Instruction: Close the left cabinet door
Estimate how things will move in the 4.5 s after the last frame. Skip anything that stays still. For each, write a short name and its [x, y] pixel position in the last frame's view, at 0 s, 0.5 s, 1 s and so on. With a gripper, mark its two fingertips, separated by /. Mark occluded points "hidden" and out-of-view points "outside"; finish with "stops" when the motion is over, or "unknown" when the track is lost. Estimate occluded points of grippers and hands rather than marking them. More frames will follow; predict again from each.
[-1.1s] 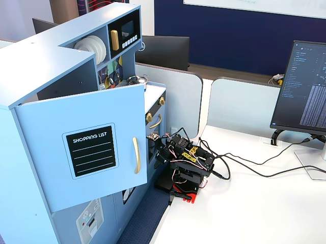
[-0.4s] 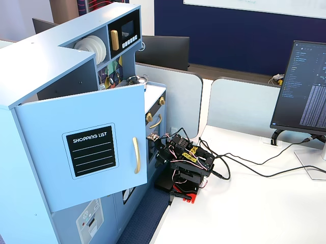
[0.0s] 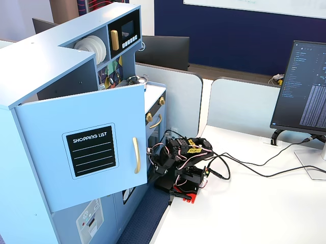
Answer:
light blue cabinet door with shopping list: [86, 145] [86, 145] [85, 144] [84, 142] [77, 138] [70, 134] [65, 132] stops
black robot gripper: [146, 180]/[150, 185] [159, 199]/[166, 202] [150, 200]/[158, 204] [136, 197]/[143, 201] [116, 178]/[120, 184] [103, 162]/[106, 169] [99, 155]/[101, 161] [110, 155]/[112, 161] [132, 162]/[133, 167] [153, 169]/[155, 172]

